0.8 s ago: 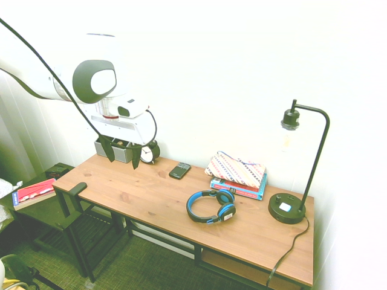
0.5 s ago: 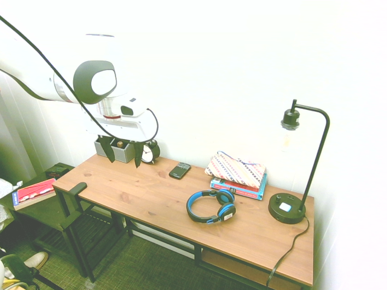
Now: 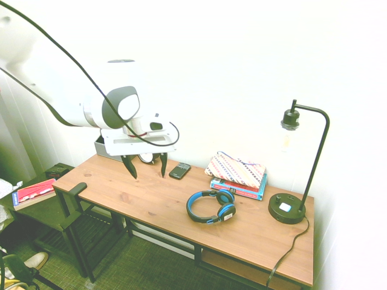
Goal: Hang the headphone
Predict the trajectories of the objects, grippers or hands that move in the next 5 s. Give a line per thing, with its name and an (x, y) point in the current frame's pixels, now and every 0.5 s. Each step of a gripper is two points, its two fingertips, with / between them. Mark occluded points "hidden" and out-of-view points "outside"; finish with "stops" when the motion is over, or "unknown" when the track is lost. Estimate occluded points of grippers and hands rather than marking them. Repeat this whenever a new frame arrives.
blue and black headphones: (211, 207) (211, 207) (211, 207) (211, 207) (213, 206) (203, 199) (148, 204) (94, 210) (63, 217) (65, 227) (69, 232)
gripper: (169, 178)/(144, 179) (193, 196)/(170, 197) (200, 201)/(179, 201) (195, 205)/(183, 204) (193, 207)/(190, 207) (181, 190)/(181, 190) (110, 168)/(110, 168) (51, 190)/(50, 190) (45, 210)/(44, 210) (52, 214)/(52, 214) (57, 218)/(57, 218)

